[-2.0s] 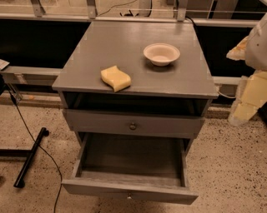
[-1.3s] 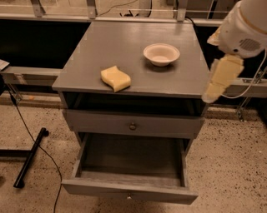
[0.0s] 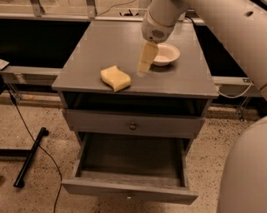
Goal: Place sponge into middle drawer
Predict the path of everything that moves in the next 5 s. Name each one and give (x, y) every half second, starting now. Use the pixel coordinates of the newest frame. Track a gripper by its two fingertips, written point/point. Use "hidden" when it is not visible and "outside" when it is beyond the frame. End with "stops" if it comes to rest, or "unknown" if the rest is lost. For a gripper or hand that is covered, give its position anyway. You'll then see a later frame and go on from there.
yellow sponge: (116, 79) (116, 79) (116, 79) (115, 79) (115, 80) (118, 79) (130, 77) (131, 79) (133, 87) (135, 104) (136, 111)
robot gripper: (141, 75)/(144, 32) (136, 83)/(133, 42) (130, 88)/(126, 53) (125, 92)/(120, 64) (119, 95)/(114, 74) (123, 92)/(118, 76) (138, 84)/(131, 71) (139, 87)/(132, 74) (140, 94)/(133, 82) (144, 113)/(136, 99) (146, 120)/(138, 106)

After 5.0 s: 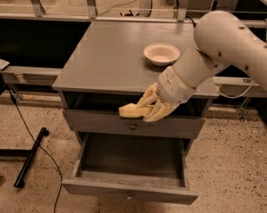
yellow sponge: (136, 111) (141, 118) (152, 131) (158, 145) (154, 157) (149, 170) (143, 174) (140, 170) (139, 165) (138, 161) (135, 159)
robot gripper: (146, 120)/(138, 106) (150, 126)/(143, 112) (160, 140)/(155, 126) (166, 155)/(161, 141) (161, 168)/(157, 154) (157, 182)/(154, 167) (149, 186)/(147, 173) (145, 181)/(143, 169) (143, 176)/(142, 164) (141, 171)/(141, 160) (138, 169)/(139, 159)

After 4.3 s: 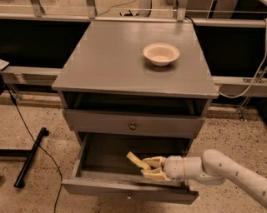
yellow sponge: (139, 162) (136, 160) (134, 158) (132, 156) (130, 156) (128, 158) (128, 158) (129, 161) (129, 164) (129, 168) (129, 172)
robot gripper: (142, 172)/(142, 161) (139, 170)/(139, 159) (136, 167)/(137, 158) (134, 165)/(135, 156) (131, 163)/(133, 155) (130, 166)/(132, 157) (129, 167)/(132, 158) (130, 168)/(133, 157) (132, 167)/(135, 157) (135, 165)/(137, 157) (139, 163)/(140, 157)

